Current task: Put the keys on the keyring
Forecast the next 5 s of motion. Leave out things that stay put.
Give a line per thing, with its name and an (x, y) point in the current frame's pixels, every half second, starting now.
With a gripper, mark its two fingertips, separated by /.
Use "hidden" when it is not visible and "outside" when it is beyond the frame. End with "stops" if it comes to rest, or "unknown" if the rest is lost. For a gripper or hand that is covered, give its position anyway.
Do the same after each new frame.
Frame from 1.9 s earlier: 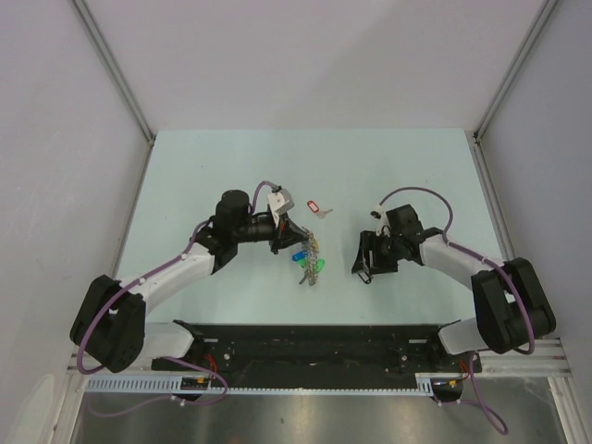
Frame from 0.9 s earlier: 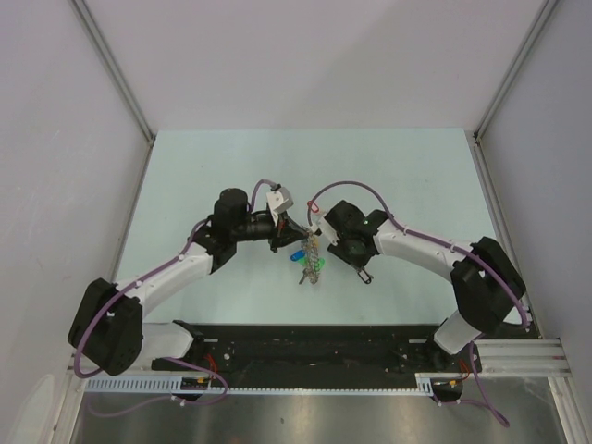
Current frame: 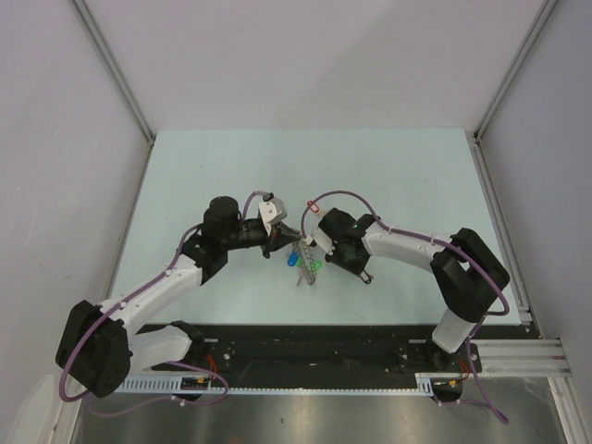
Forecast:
key with black tag: (364, 275) (365, 275) (365, 275) (365, 274) (363, 268) (362, 263) stops
robot's right gripper: (356, 272)/(358, 267) (356, 272)/(357, 270) (358, 269)/(359, 269) (362, 265)/(362, 265) (360, 258)/(360, 258) (362, 254)/(362, 254) (364, 253)/(366, 251) (361, 253)/(367, 248) (358, 251)/(364, 248) (363, 251)/(369, 248) (365, 250)/(368, 249)

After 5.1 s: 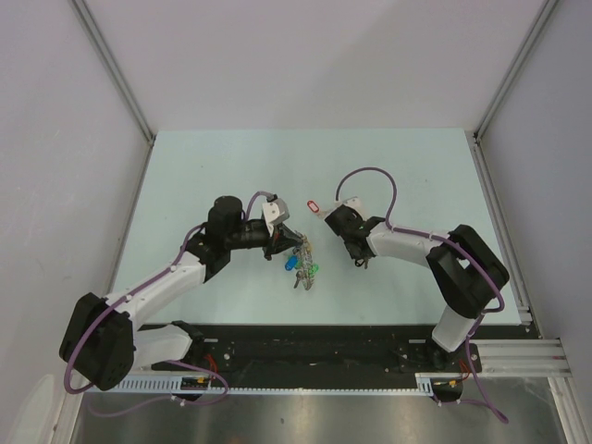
large keyring with tagged keys: (304, 262) (304, 262) (305, 265) (306, 270) (309, 272) stops
key with black tag: (361, 260) (361, 258) (352, 249) (333, 237) (330, 245) (326, 252) stops
robot's left gripper: (303, 241)/(303, 241) (303, 242)/(303, 242) (305, 245)/(305, 245) (304, 254)/(304, 254) (307, 256)/(307, 256) (311, 254)/(311, 254) stops
robot's right gripper: (365, 250)/(368, 249) (368, 249)/(368, 249) (355, 234)/(355, 234) (329, 233)/(329, 233) (324, 252)/(324, 252) (322, 251)/(322, 251) (322, 251)/(322, 251) stops

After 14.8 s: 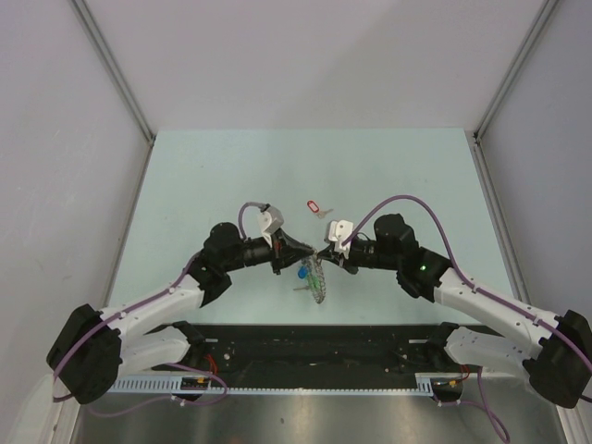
large keyring with tagged keys: (314, 275) (314, 272) (313, 270) (312, 270) (307, 272) (314, 276) (311, 285) (308, 289) stops
robot's left gripper: (313, 250)/(313, 250) (311, 248)/(311, 248) (311, 247)/(311, 247) (312, 246)/(312, 246) (312, 245)/(312, 245) (301, 237)/(306, 247) (308, 235)/(312, 251) (315, 256)/(314, 267) (316, 267)/(316, 267) (314, 260)/(314, 260) (308, 255)/(308, 255)
robot's right gripper: (317, 255)/(317, 255) (321, 259)/(325, 245) (322, 253)/(327, 239) (316, 252)/(319, 241) (313, 253)/(313, 253) (320, 261)/(320, 261) (319, 264)/(319, 264) (318, 269)/(318, 269) (320, 268)/(320, 268) (317, 268)/(317, 268) (309, 264)/(309, 264)

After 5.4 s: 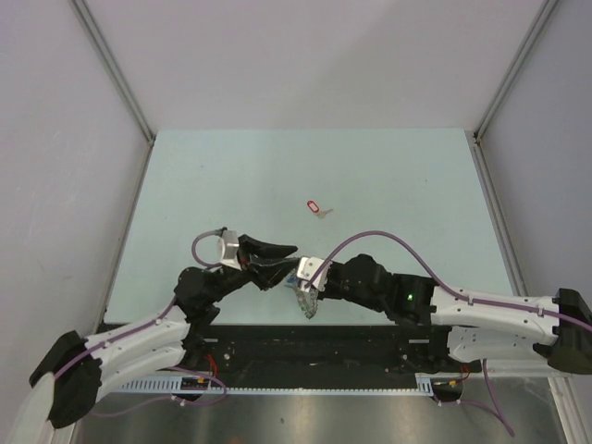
large keyring with tagged keys: (306, 293) (308, 298) (309, 301) (308, 299) (305, 295) (302, 290) (314, 304) (315, 306) stops
robot's left gripper: (297, 248)/(301, 257) (303, 251)/(308, 268) (308, 266)/(311, 276) (311, 274)/(311, 274) (301, 266)/(301, 266) (299, 261)/(299, 261) (286, 241)/(295, 255) (303, 259)/(309, 272) (308, 267)/(313, 277) (312, 274)/(314, 280) (313, 281)/(315, 285)
robot's right gripper: (311, 270)/(311, 270) (313, 274)/(313, 274) (315, 278)/(315, 278) (315, 277)/(315, 277) (305, 273)/(305, 273) (300, 271)/(300, 271) (311, 278)/(311, 278) (317, 282)/(317, 282) stops

